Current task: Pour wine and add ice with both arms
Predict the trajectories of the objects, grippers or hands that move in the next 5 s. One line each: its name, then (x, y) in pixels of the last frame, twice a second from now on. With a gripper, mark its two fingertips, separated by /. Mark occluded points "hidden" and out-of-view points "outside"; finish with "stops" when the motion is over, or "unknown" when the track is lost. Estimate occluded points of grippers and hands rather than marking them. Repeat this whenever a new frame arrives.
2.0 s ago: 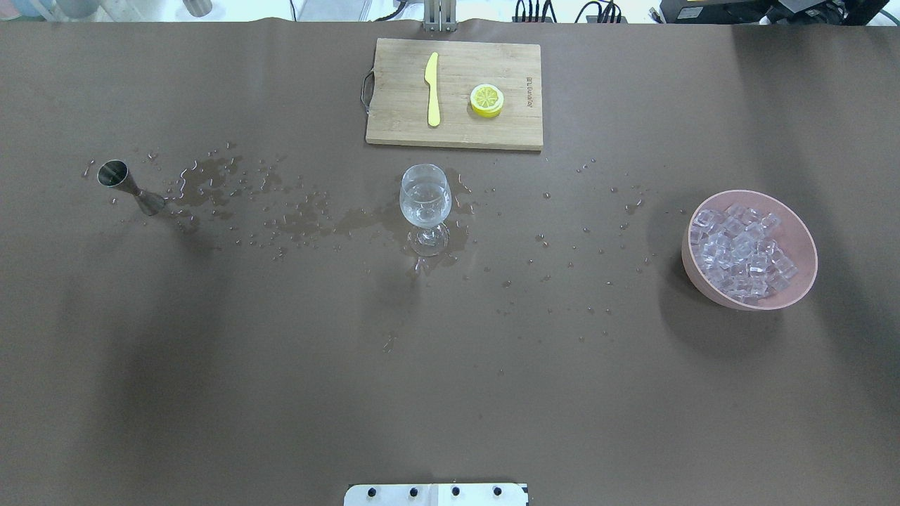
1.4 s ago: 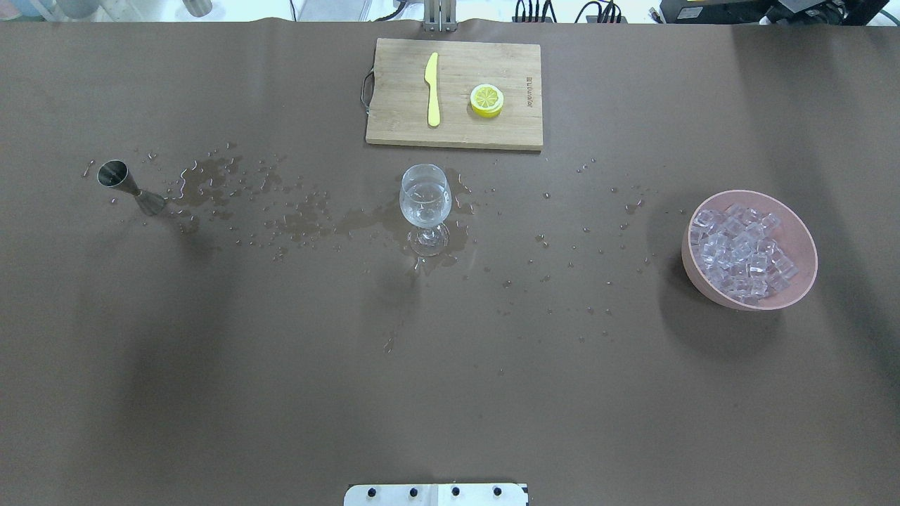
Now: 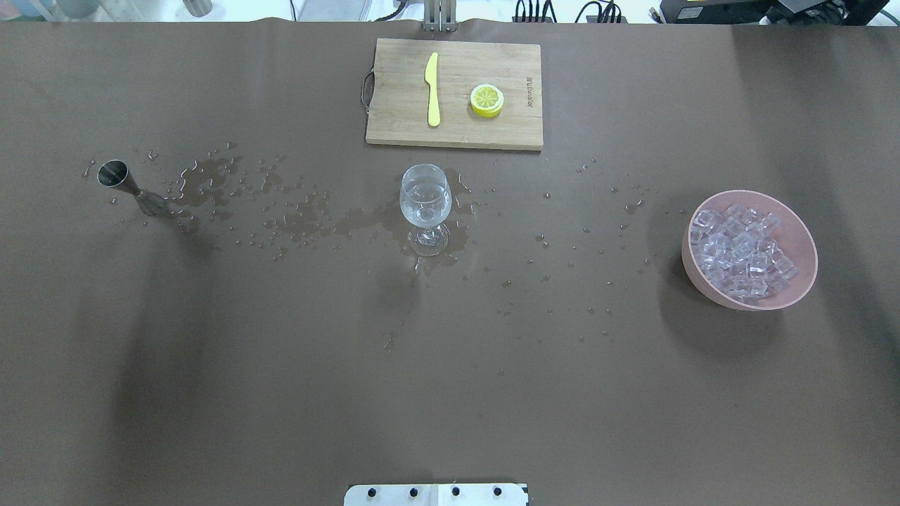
robot's left gripper: outside outside outside outside/(25, 183) (34, 188)/(78, 204) (67, 203)/(113, 218) (104, 194)/(150, 207) (99, 182)/(145, 193) (106, 174)/(153, 184) (109, 174)/(154, 185) (119, 175)/(148, 182)

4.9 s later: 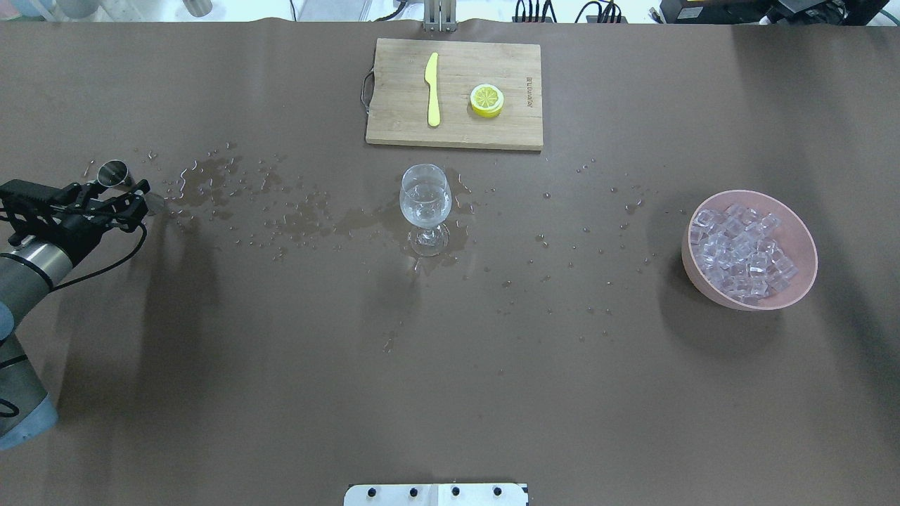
steel jigger: (131, 187) (174, 169) (218, 151) (262, 132) (310, 133) (347, 151) (377, 156) (381, 155) stops
robot's left gripper: (116, 175)/(150, 183) (138, 173)/(154, 177) (204, 150)/(220, 156) (265, 121)/(281, 128) (311, 126)/(329, 135) (341, 142)/(357, 155) (373, 141)/(387, 157) (380, 140)/(392, 158) (379, 138)/(388, 157) (387, 135)/(394, 155) (392, 141)/(396, 161)

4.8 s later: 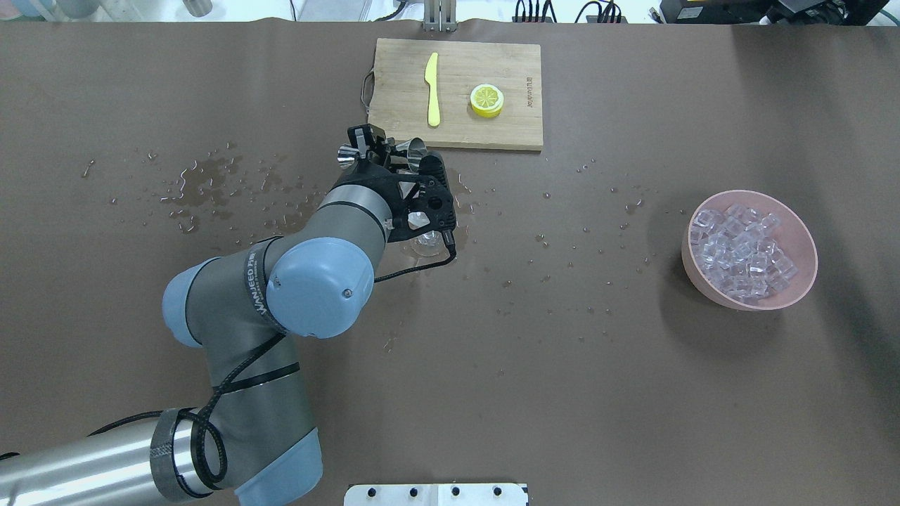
steel jigger: (382, 153) (387, 152) (383, 153) (375, 154) (359, 138) (274, 148) (173, 162) (115, 171) (104, 175) (108, 178) (111, 181)
robot's left gripper: (390, 139)/(396, 159) (396, 139)/(399, 160) (397, 141)/(396, 161) (388, 144)/(384, 164) (368, 121)/(370, 142) (272, 130)/(287, 146) (166, 155)/(184, 166) (109, 161)/(126, 167) (107, 168)/(122, 171) (108, 168)/(122, 171) (104, 169)/(128, 175)

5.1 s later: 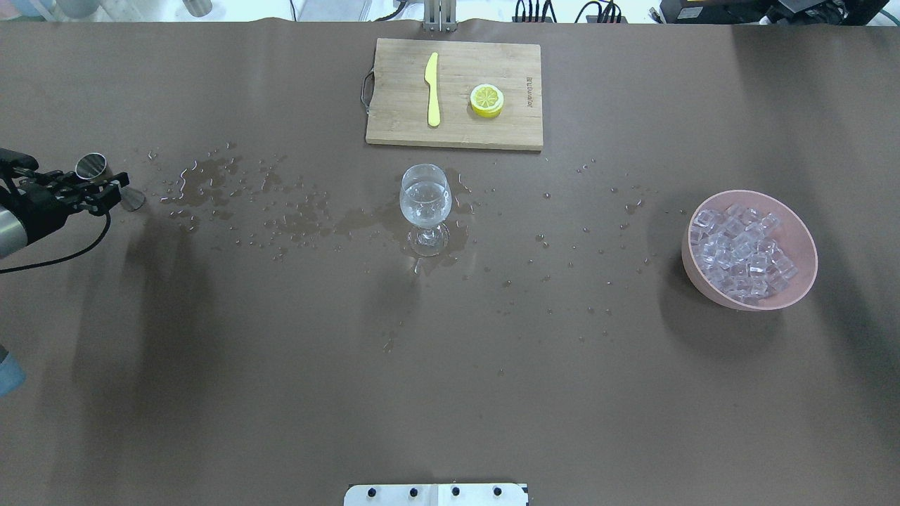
clear ice cube: (730, 266) (730, 266) (730, 266) (730, 266) (730, 266) (730, 266) (730, 266) (731, 263) (735, 253) (699, 237) (559, 203)
robot's left gripper: (103, 169)/(129, 176) (72, 156)/(115, 167) (4, 138)/(45, 147) outside outside outside stops
robot's right gripper: outside outside outside (873, 139)/outside (794, 158)/(835, 131) (742, 226)/(784, 201) (739, 256)/(779, 229) (729, 265)/(763, 241) (737, 261)/(748, 254) (713, 227)/(724, 221) (550, 201)/(564, 198)

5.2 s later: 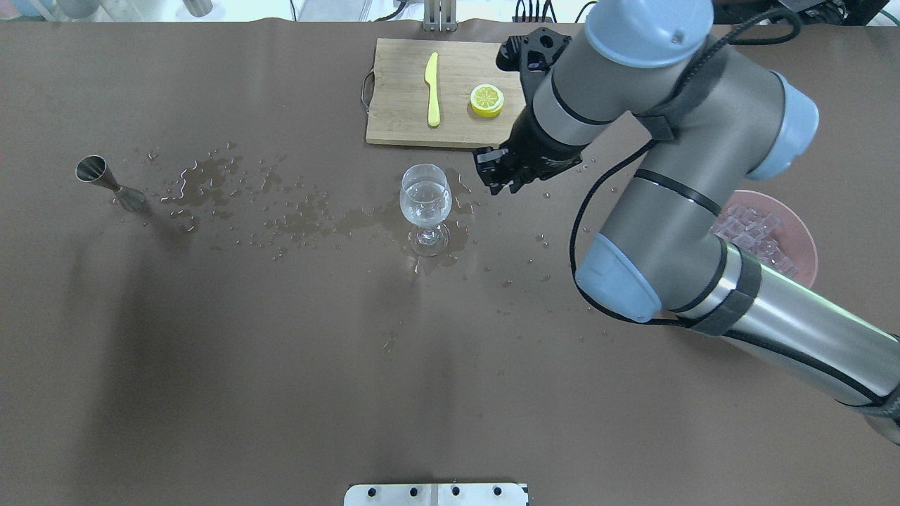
clear ice cube: (502, 190) (443, 181) (432, 187) (428, 195) stops
robot's right gripper: (495, 190)/(510, 188) (429, 177)/(445, 177) (413, 184)/(429, 183) (402, 181)/(433, 180) (426, 154)/(487, 155) (610, 120)/(664, 117) (776, 129)/(824, 116) (879, 151)/outside outside outside outside

